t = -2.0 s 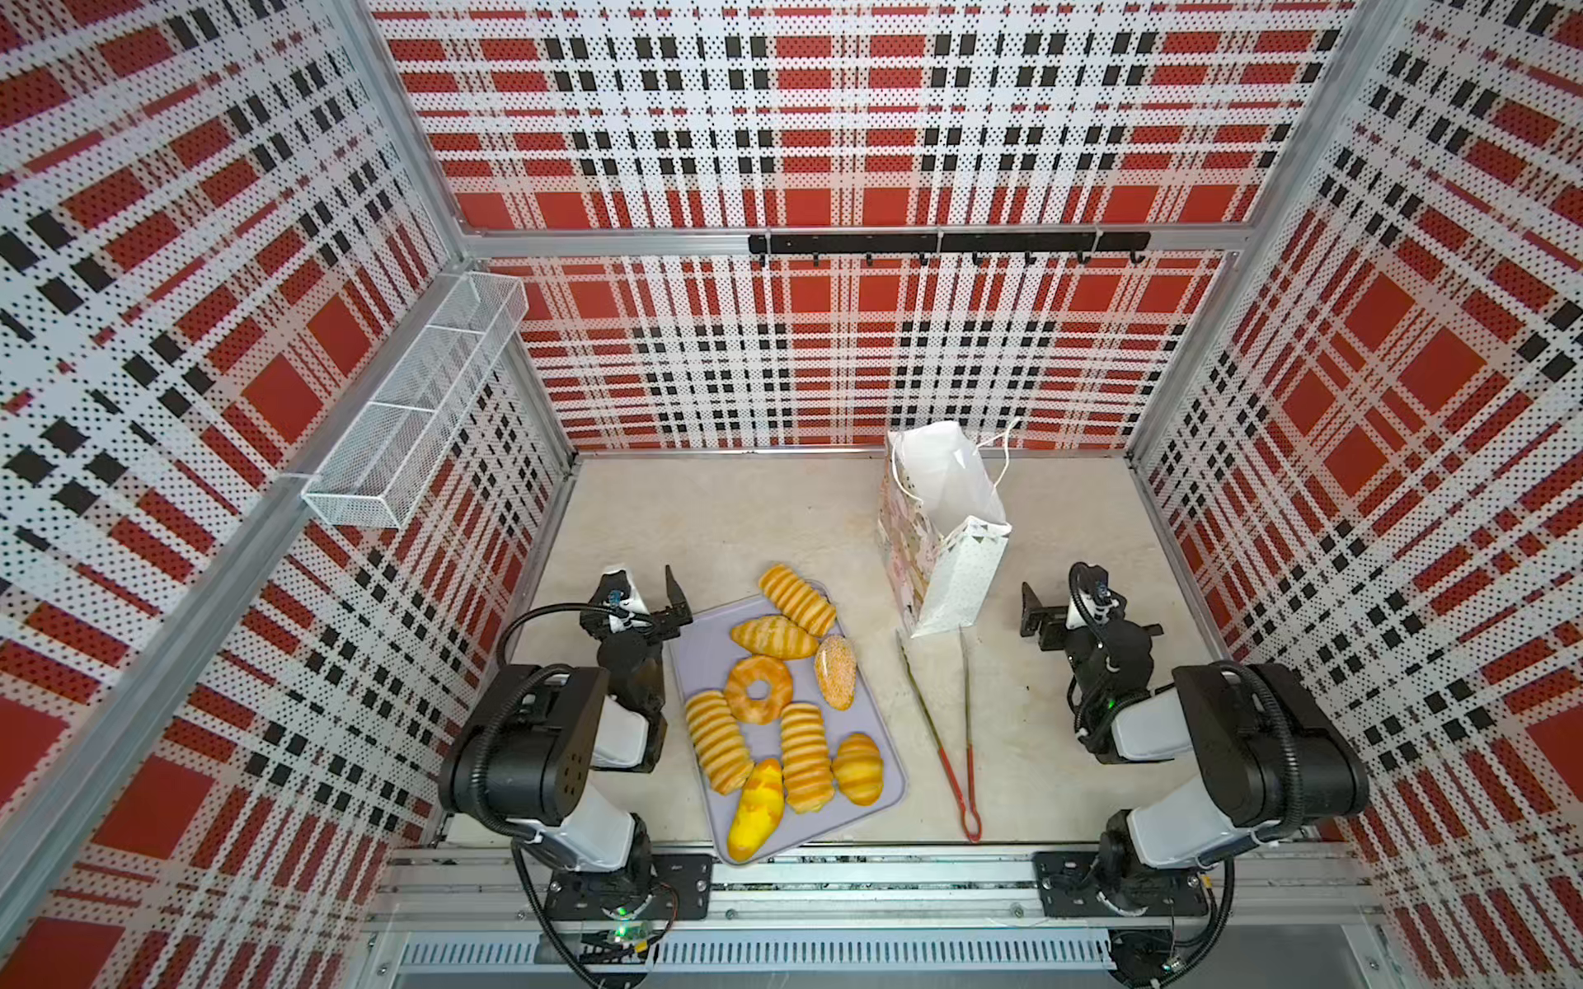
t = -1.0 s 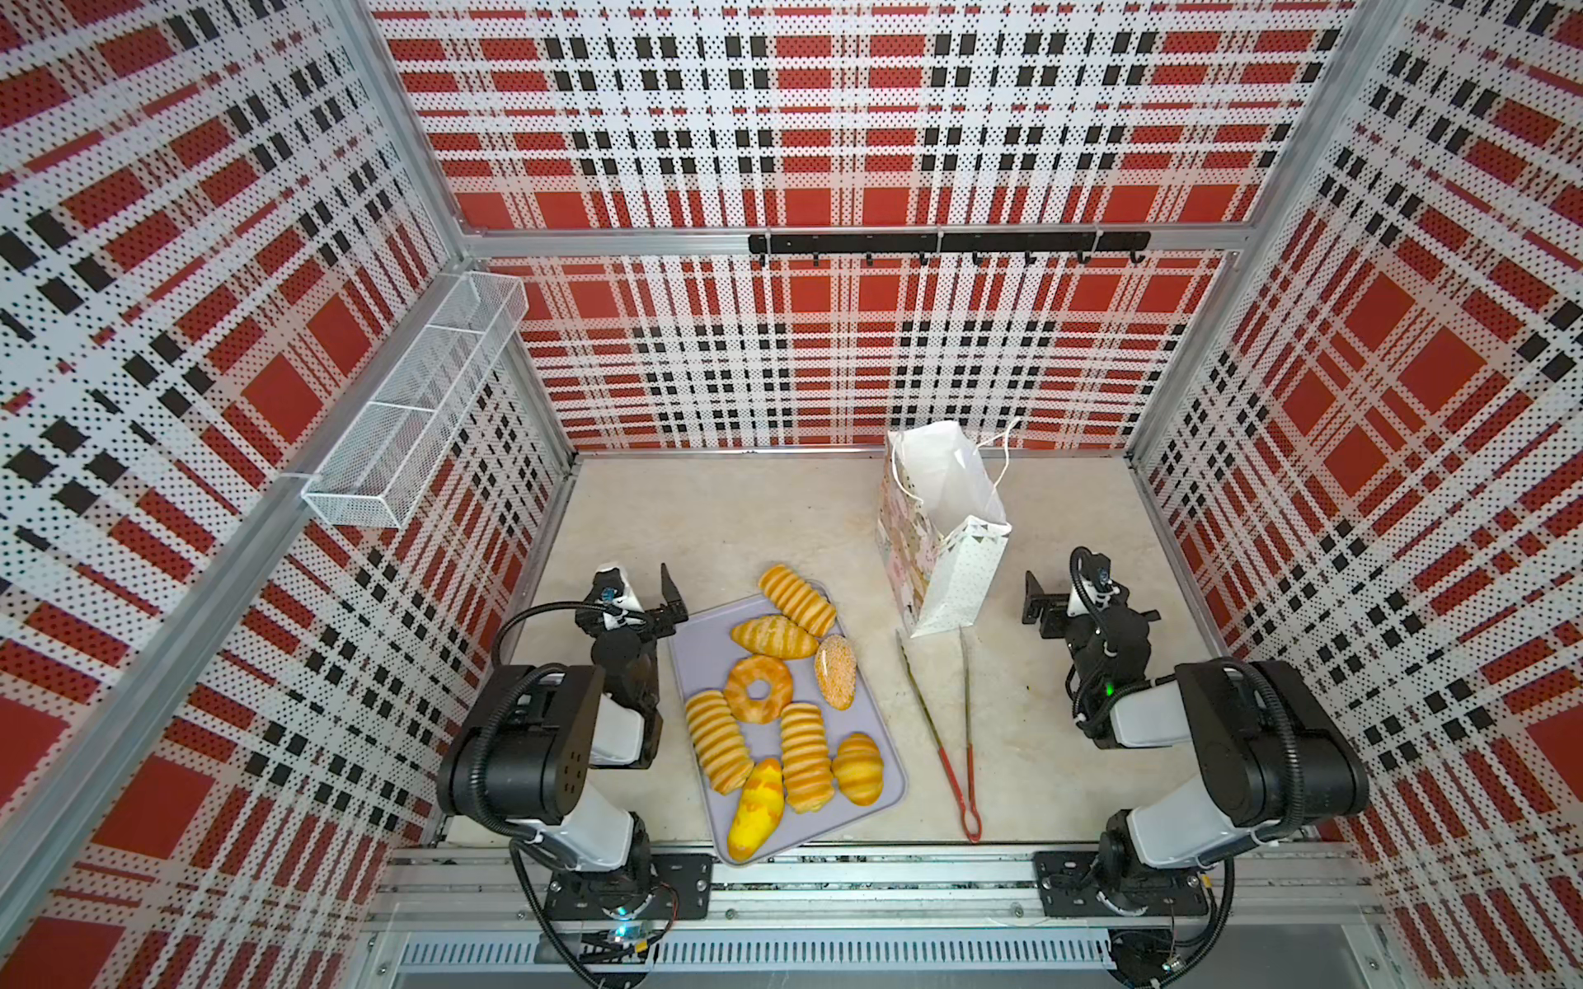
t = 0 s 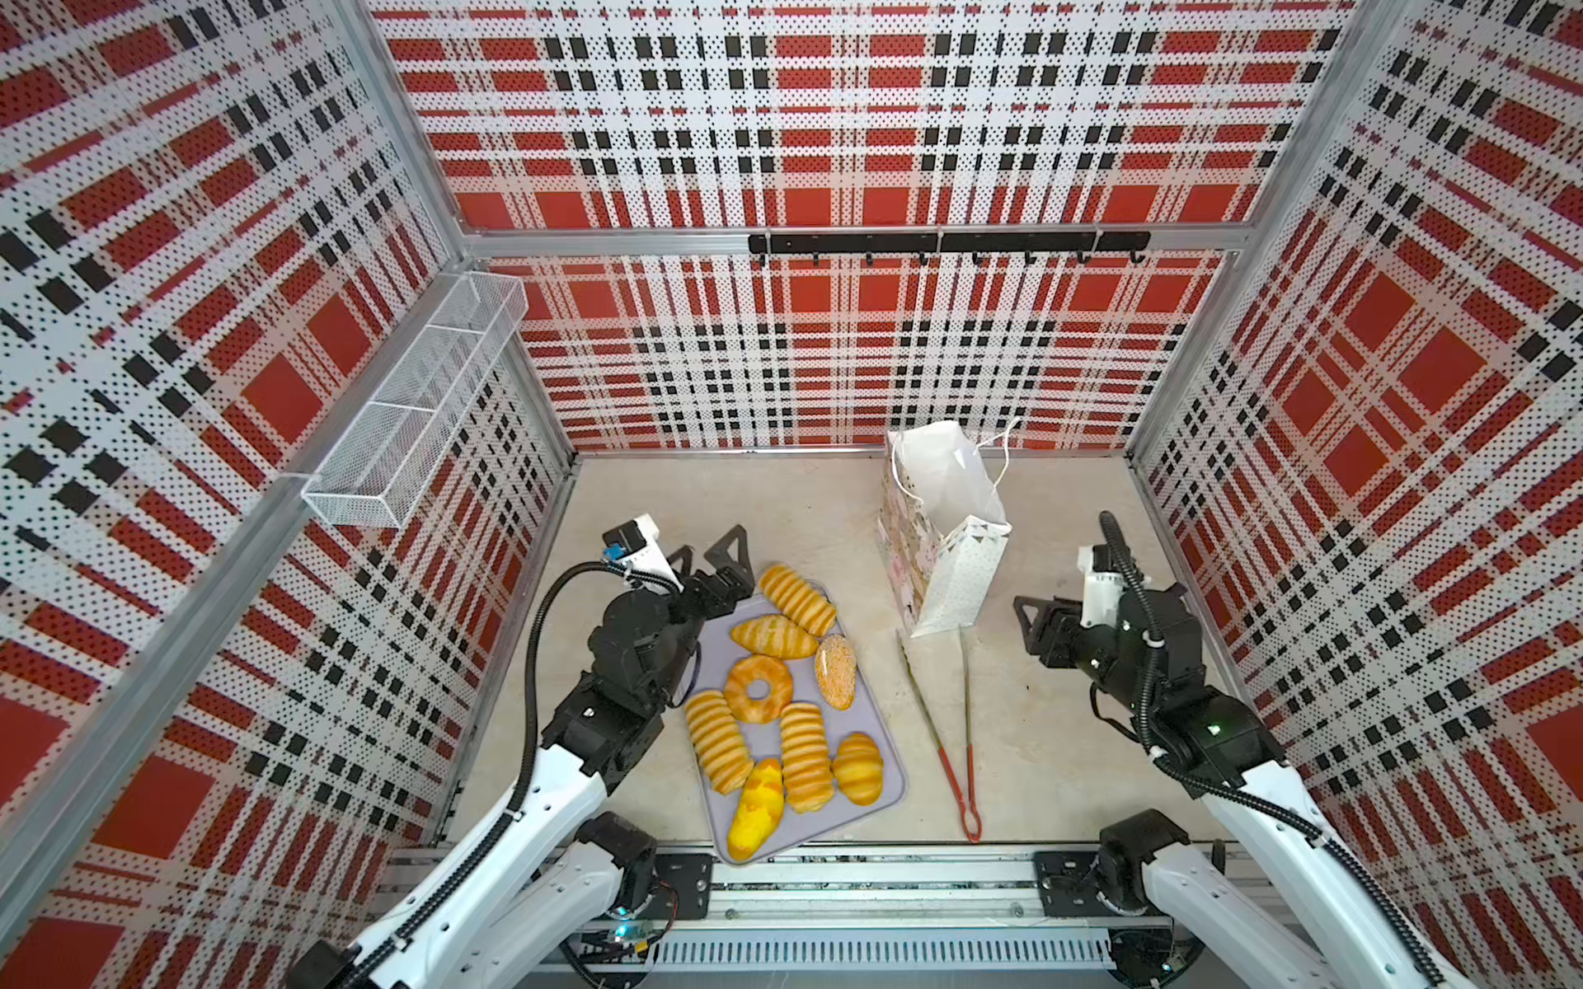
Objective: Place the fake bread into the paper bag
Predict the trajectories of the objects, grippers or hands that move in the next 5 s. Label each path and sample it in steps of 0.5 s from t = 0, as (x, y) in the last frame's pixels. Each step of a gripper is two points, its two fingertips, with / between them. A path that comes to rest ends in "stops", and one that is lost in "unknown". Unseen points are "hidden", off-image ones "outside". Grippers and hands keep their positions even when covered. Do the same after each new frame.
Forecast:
metal tongs with red handle: (947, 729) (947, 729) (947, 729) (947, 729) (947, 719) (878, 596) (843, 507) (829, 457) (818, 458) stops
white paper bag: (942, 527) (942, 527) (942, 527) (942, 527) (942, 527) (908, 509) stops
robot's left gripper: (691, 550)/(743, 531) (749, 616)/(789, 607) (780, 654)/(812, 653) (793, 659)/(822, 660) (798, 642)/(826, 643) (775, 544)/(803, 547) (770, 513)/(797, 524) (782, 482)/(815, 495) (790, 458)/(816, 468) (803, 462)/(817, 469) (782, 451)/(796, 458)
robot's right gripper: (1013, 603)/(1049, 605) (967, 708)/(995, 710) (965, 733)/(985, 736) (961, 735)/(971, 736) (963, 724)/(966, 724) (893, 608)/(895, 608) (860, 526)/(862, 525) (846, 478)/(849, 477) (837, 480)/(840, 478) (834, 481)/(836, 479) (851, 508)/(894, 479)

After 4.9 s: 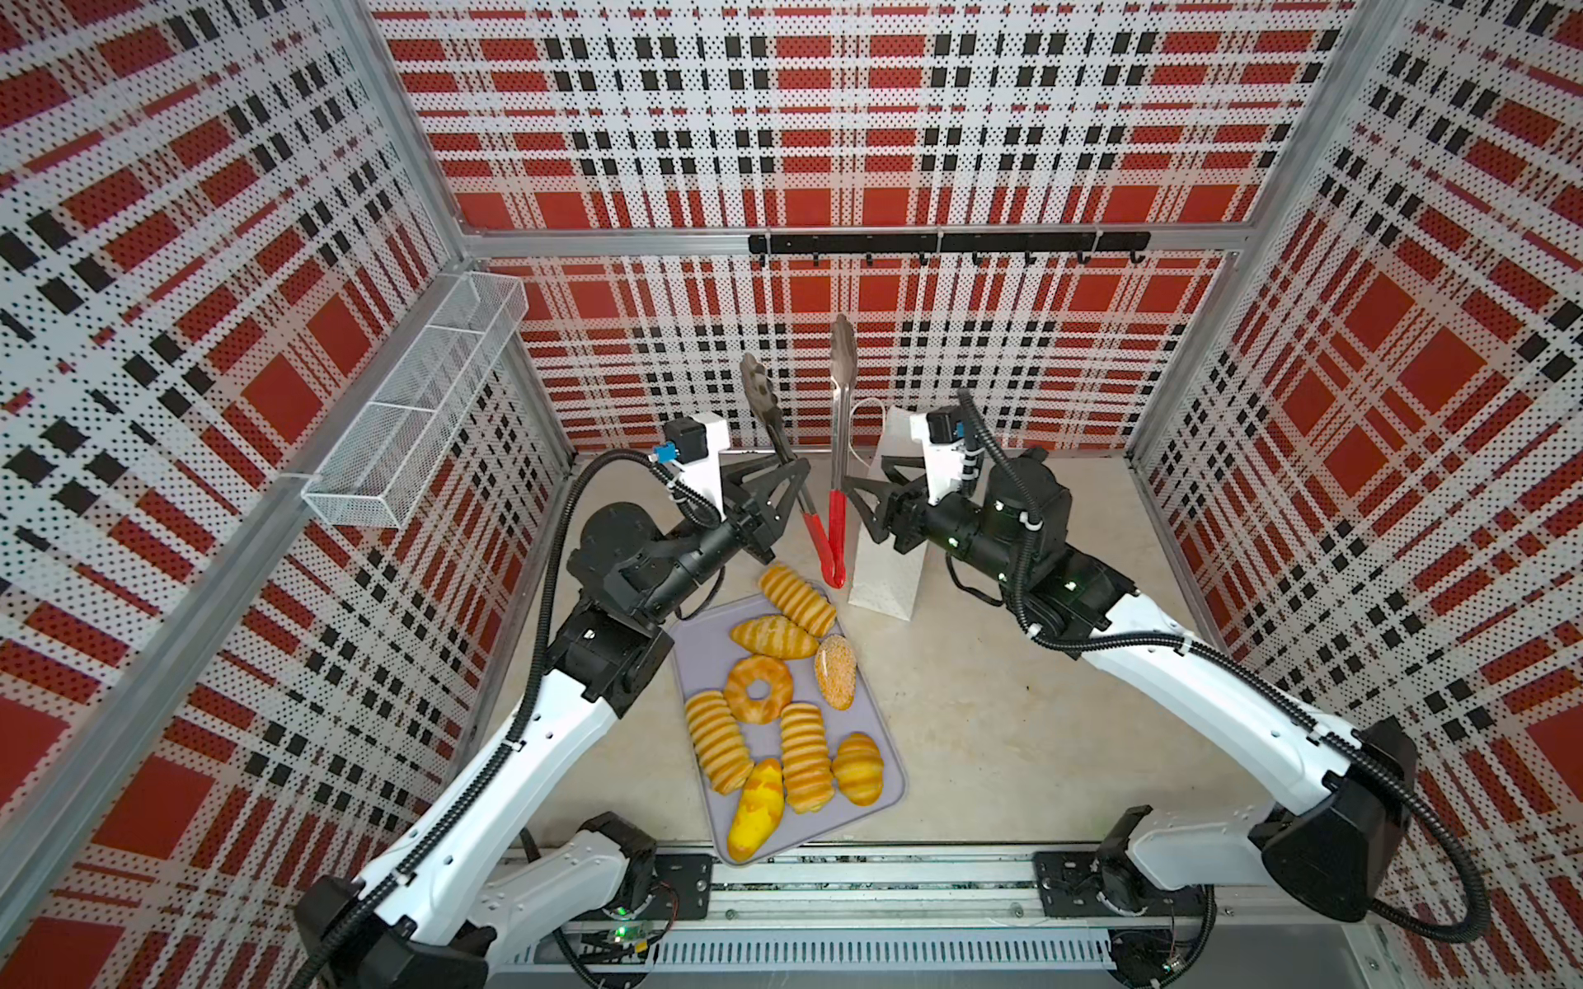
metal tongs with red handle: (811, 452) (799, 442) (807, 439) (813, 446) (811, 452) (811, 459) (799, 478) (802, 518) (818, 570) stops
robot's left gripper: (789, 454)/(803, 461) (774, 440)/(786, 444) (796, 444)/(805, 447) (808, 451)/(817, 454) (811, 446)/(820, 449) (813, 445)/(822, 446) (773, 444)/(799, 442) (717, 460)/(750, 459) (713, 487)/(746, 486) (751, 548)/(785, 540) (753, 563)/(792, 549)
robot's right gripper: (843, 484)/(879, 465) (849, 569)/(887, 519) (809, 539)/(844, 496) (810, 528)/(840, 493) (809, 521)/(838, 492) (811, 522)/(840, 494) (800, 522)/(827, 494) (805, 522)/(831, 499) (823, 507)/(825, 505) (891, 608)/(922, 583) (905, 637)/(939, 619)

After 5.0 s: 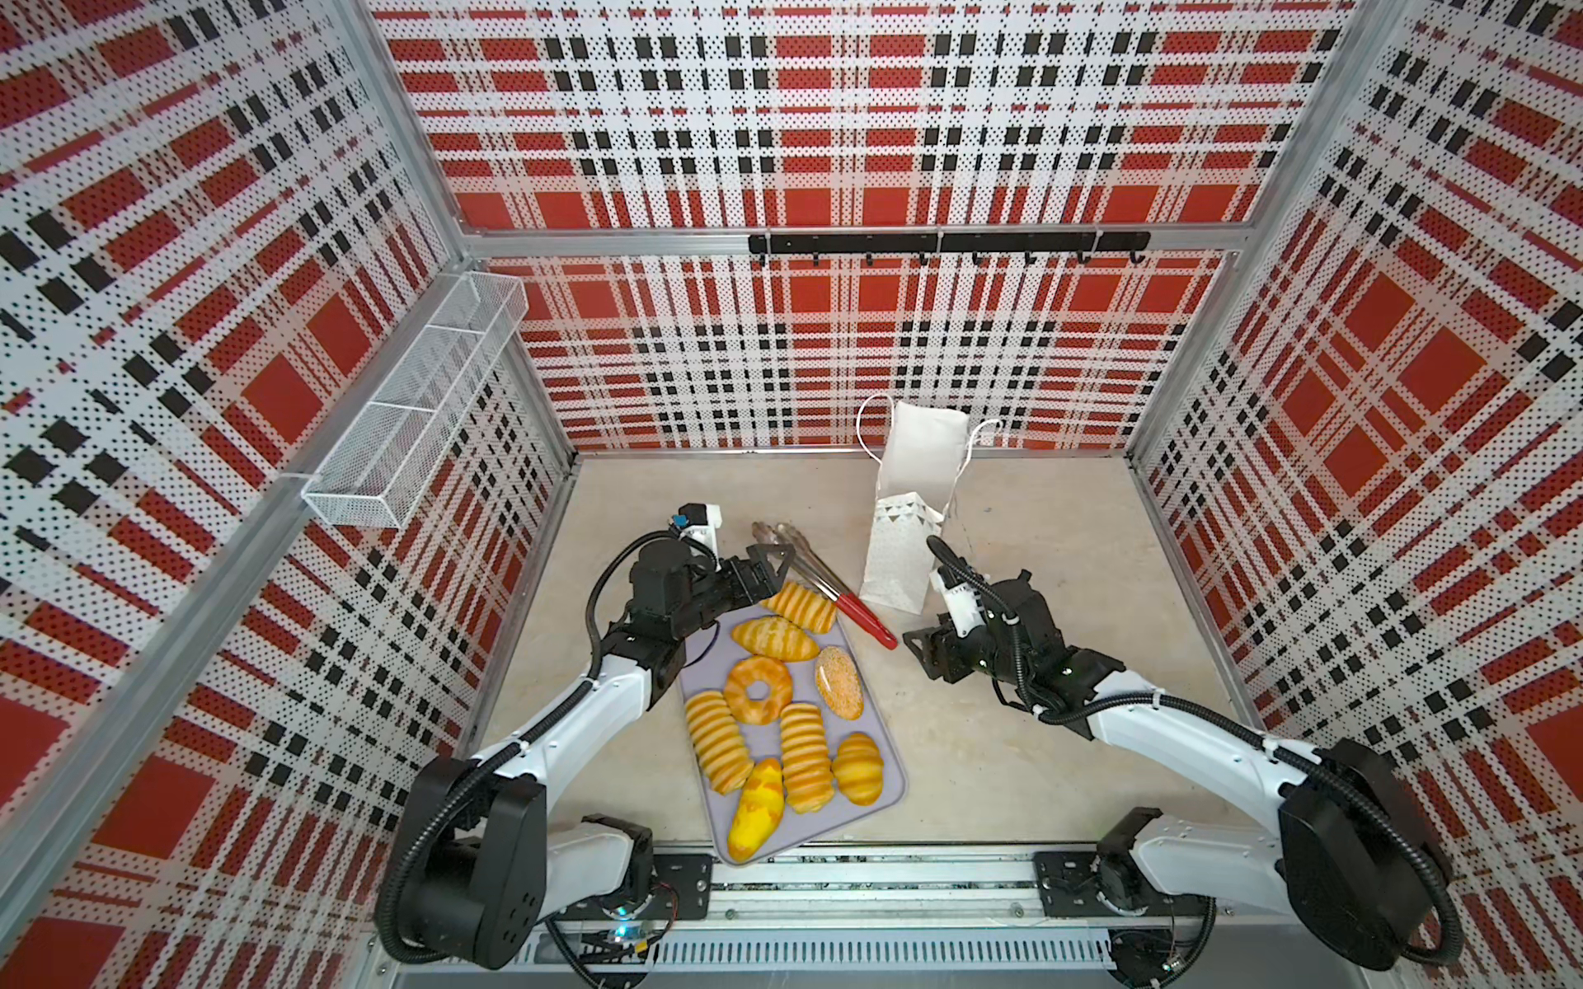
metal tongs with red handle: (821, 581) (821, 581) (821, 581) (821, 581) (821, 581) (821, 581) (827, 579) (834, 569) (828, 543) (815, 506) (807, 489)
robot's left gripper: (752, 563)/(791, 549) (741, 572)/(780, 555) (724, 576)/(763, 562) (728, 584)/(767, 569) (735, 594)/(772, 582) (734, 597)/(772, 586) (734, 600)/(771, 588) (728, 597)/(766, 586) (754, 571)/(793, 569) (783, 521)/(815, 530) (807, 498)/(837, 507)
robot's right gripper: (904, 639)/(938, 621) (890, 637)/(920, 623) (882, 609)/(912, 600) (885, 575)/(915, 569) (868, 627)/(896, 610) (858, 623)/(884, 602) (857, 624)/(874, 611) (865, 622)/(872, 617) (867, 615)/(874, 610) (851, 585)/(855, 579) (842, 565)/(846, 560)

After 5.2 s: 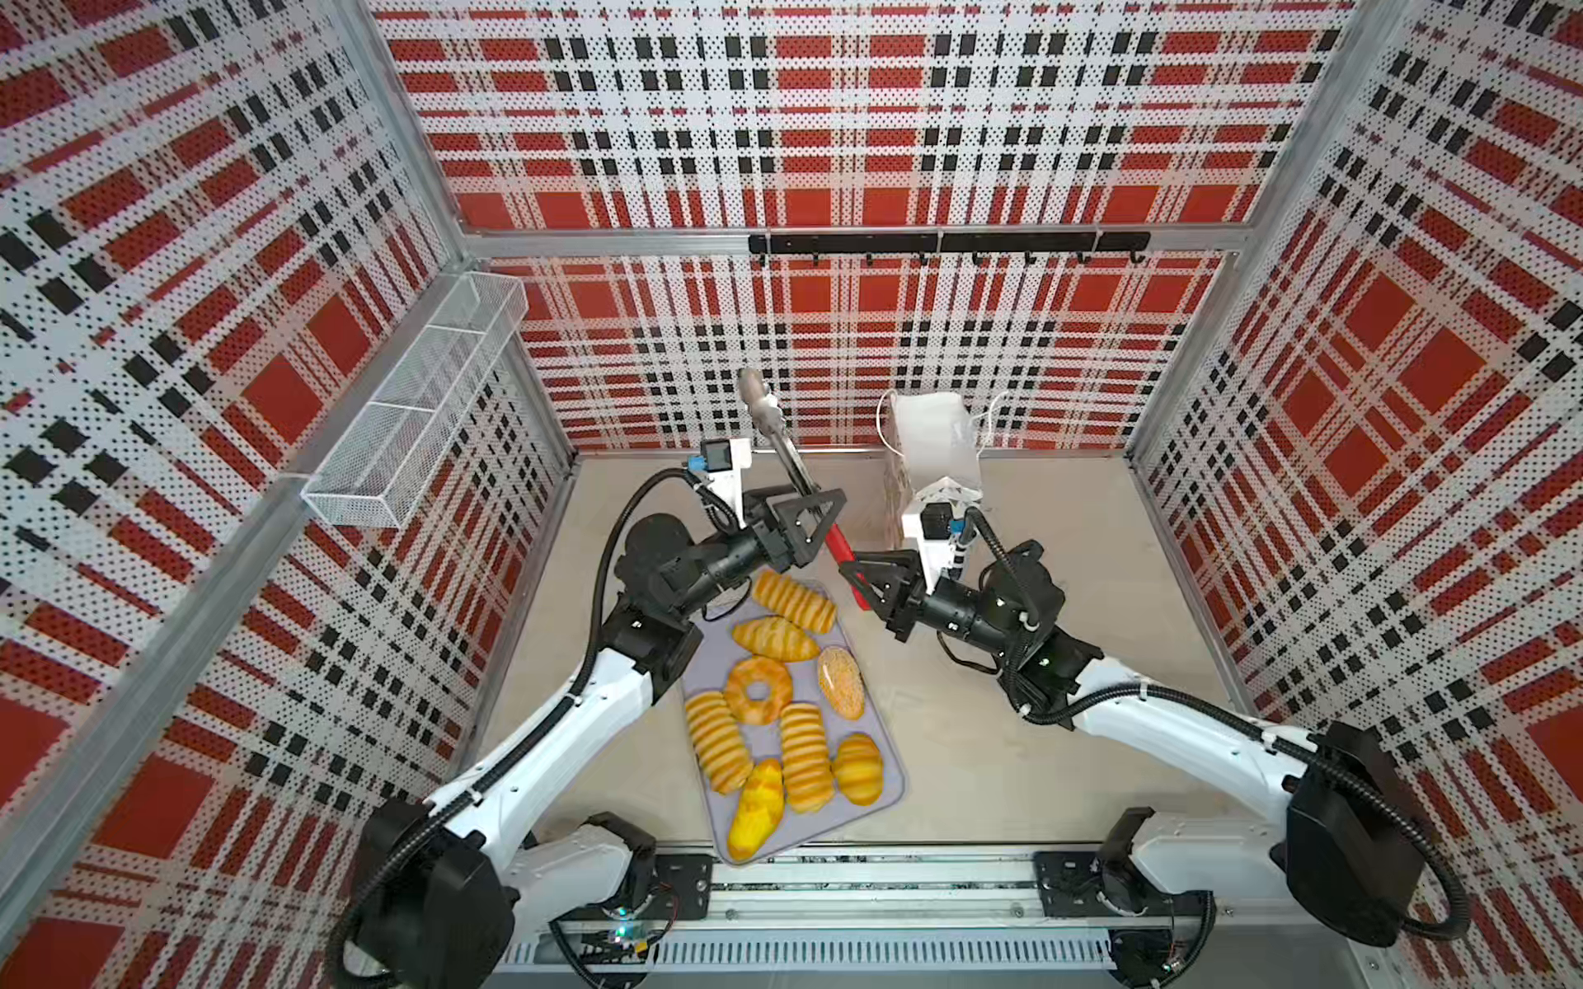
metal tongs with red handle: (806, 487) (806, 475) (858, 430) (851, 438) (853, 448) (851, 448) (861, 458) (871, 468) (871, 466) (867, 461) (872, 495)
robot's left gripper: (815, 485)/(843, 495) (841, 474)/(860, 483) (851, 462)/(872, 477) (853, 455)/(875, 468) (866, 462)/(876, 468) (866, 468)/(872, 473) (876, 483)/(881, 489) (890, 497)/(895, 503) (889, 487)/(892, 493) (833, 482)/(855, 509) (747, 520)/(793, 533)
robot's right gripper: (840, 567)/(846, 560) (841, 555)/(846, 548) (868, 516)/(871, 513) (867, 525)/(869, 521) (868, 538)/(868, 534) (885, 561)/(895, 529) (876, 568)/(887, 530) (848, 562)/(852, 541) (838, 543)/(839, 534) (836, 536)/(838, 531) (870, 561)/(875, 557)

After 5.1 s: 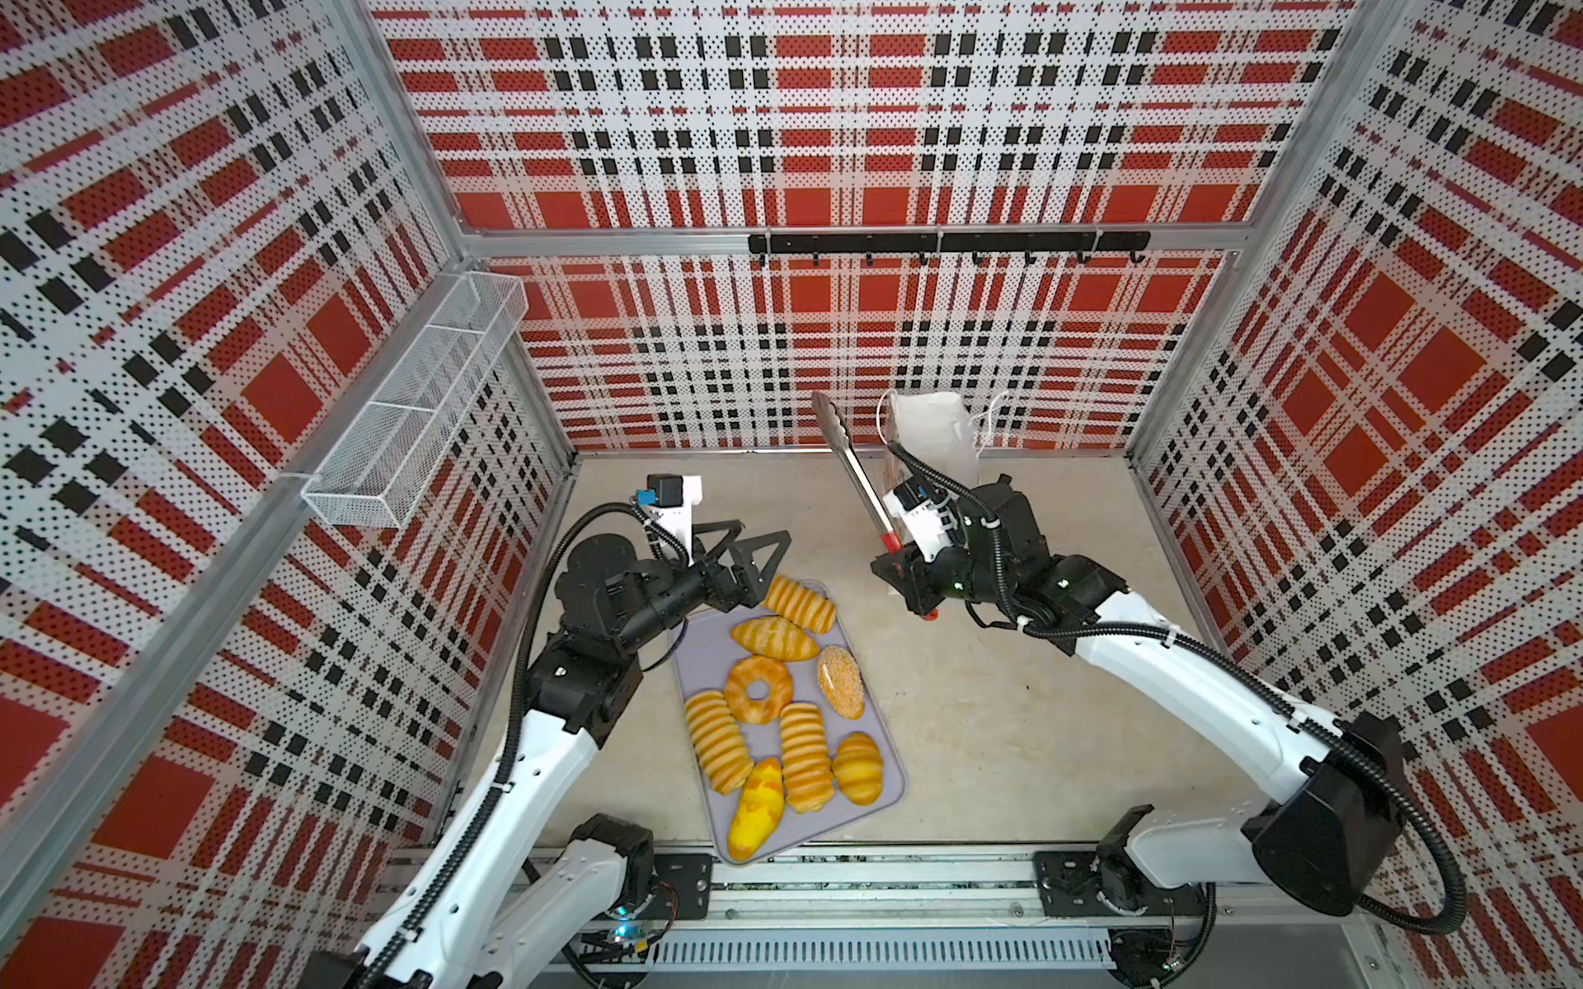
metal tongs with red handle: (873, 504) (874, 532) (872, 537) (880, 548) (898, 585) (912, 608) (929, 654) (949, 697) (943, 718) (936, 724) (917, 728)
robot's left gripper: (739, 525)/(787, 537) (742, 550)/(787, 561) (731, 552)/(776, 561) (729, 562)/(775, 568) (699, 589)/(751, 584) (724, 614)/(777, 614) (747, 643)/(797, 644) (751, 655)/(800, 653) (766, 668)/(816, 670) stops
robot's right gripper: (873, 567)/(878, 563) (877, 590)/(882, 586) (876, 591)/(883, 587) (880, 597)/(890, 592) (914, 640)/(925, 630) (932, 662)/(944, 651) (933, 726)/(943, 717) (959, 759)/(971, 752) (958, 791)/(972, 782) (947, 785)/(966, 774) (939, 788)/(956, 776)

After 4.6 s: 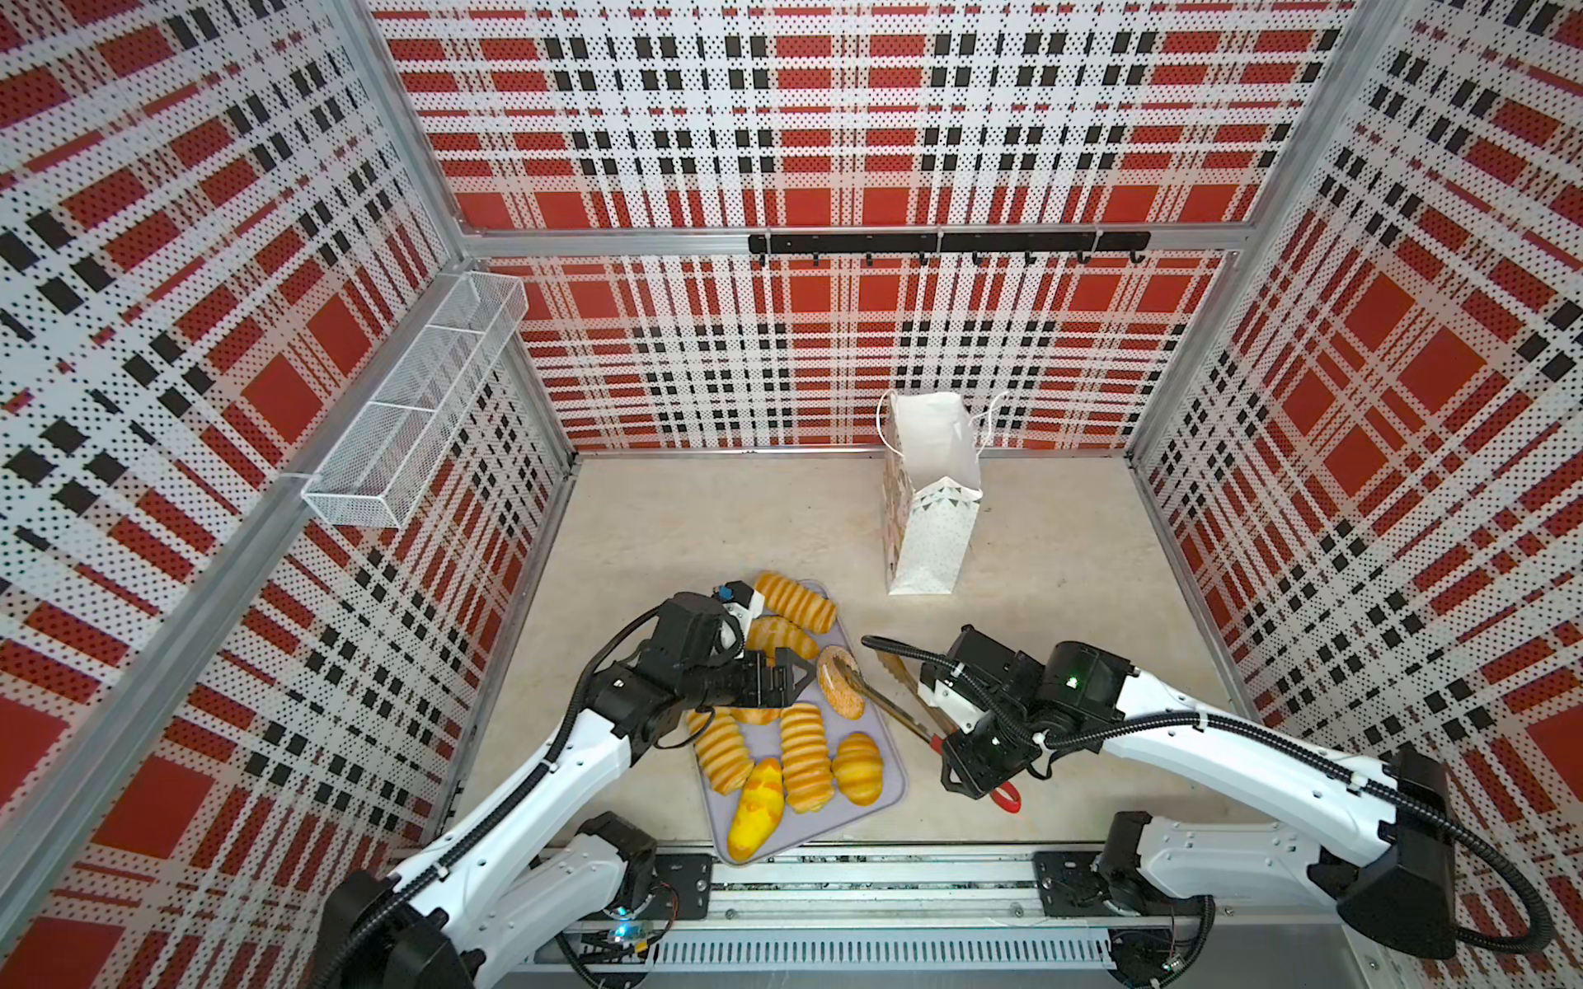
metal tongs with red handle: (935, 724) (913, 729) (917, 688) (919, 624) (930, 567) (951, 535) (970, 509) (983, 507) (981, 528) (961, 564) (937, 601)
flat oval sugared bread: (841, 682) (839, 680) (826, 617) (825, 527) (854, 459) (892, 434) (923, 413) hidden hidden hidden hidden
robot's left gripper: (763, 673)/(814, 673) (761, 669)/(811, 668) (739, 648)/(786, 645) (723, 605)/(757, 602) (743, 565)/(776, 573) (777, 532)/(807, 540) (779, 526)/(808, 531) (776, 526)/(803, 529) (733, 545)/(765, 542) (705, 575)/(743, 561) (706, 599)/(745, 581)
robot's right gripper: (946, 786)/(965, 774) (934, 784)/(949, 774) (937, 766)/(946, 759) (927, 679)/(936, 672) (948, 587)/(960, 582) (975, 552)/(988, 549) (968, 556)/(988, 551) (974, 558)/(993, 554) (978, 590)/(995, 583) (970, 644)/(984, 633) (952, 678)/(965, 661)

